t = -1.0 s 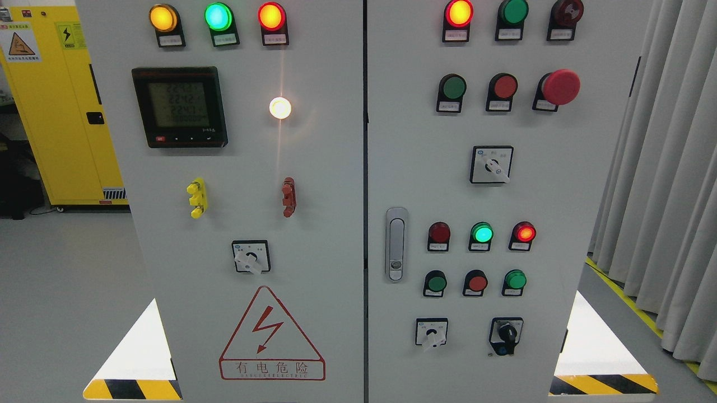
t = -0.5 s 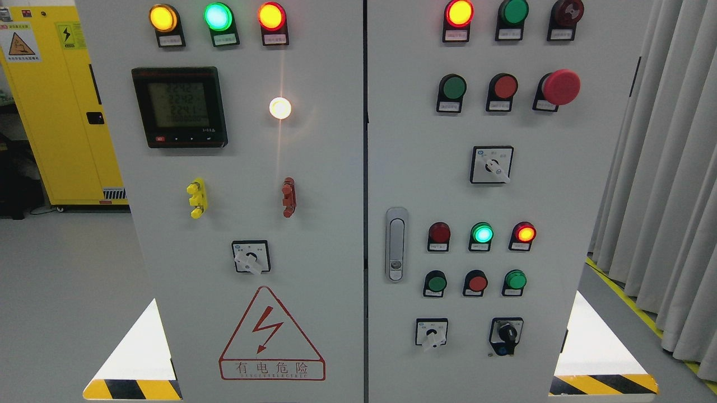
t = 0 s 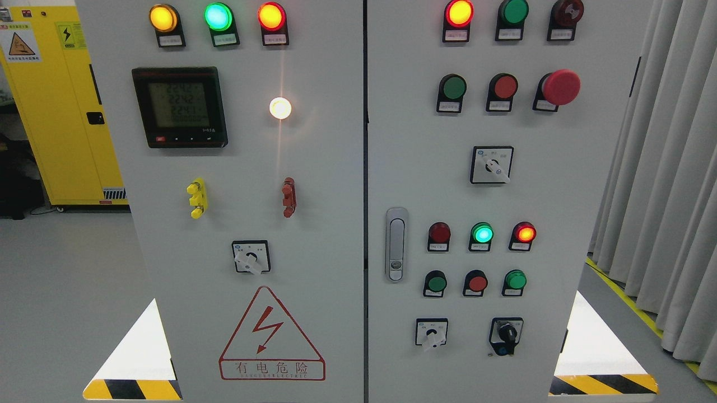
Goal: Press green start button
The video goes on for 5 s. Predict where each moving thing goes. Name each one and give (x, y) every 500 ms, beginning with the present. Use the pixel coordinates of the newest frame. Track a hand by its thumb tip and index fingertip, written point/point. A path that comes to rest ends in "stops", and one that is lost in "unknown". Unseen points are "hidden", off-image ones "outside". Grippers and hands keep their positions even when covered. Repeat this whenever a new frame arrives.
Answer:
robot hand: outside outside outside outside outside outside outside (441, 402)/(429, 347) (442, 371)/(431, 309) (442, 348)/(433, 289) (444, 343)/(438, 287)

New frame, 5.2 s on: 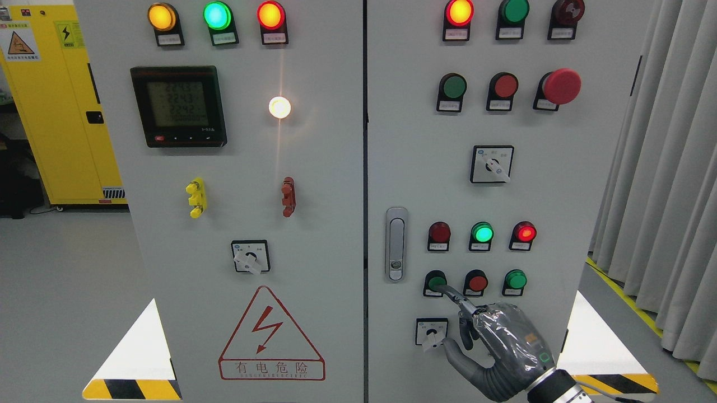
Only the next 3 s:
robot hand: (446, 341)/(440, 288) (448, 336)/(441, 287) (449, 331)/(439, 285) (455, 332)/(440, 289) (459, 351)/(443, 304) (460, 378)/(443, 323) (463, 395)/(441, 336)

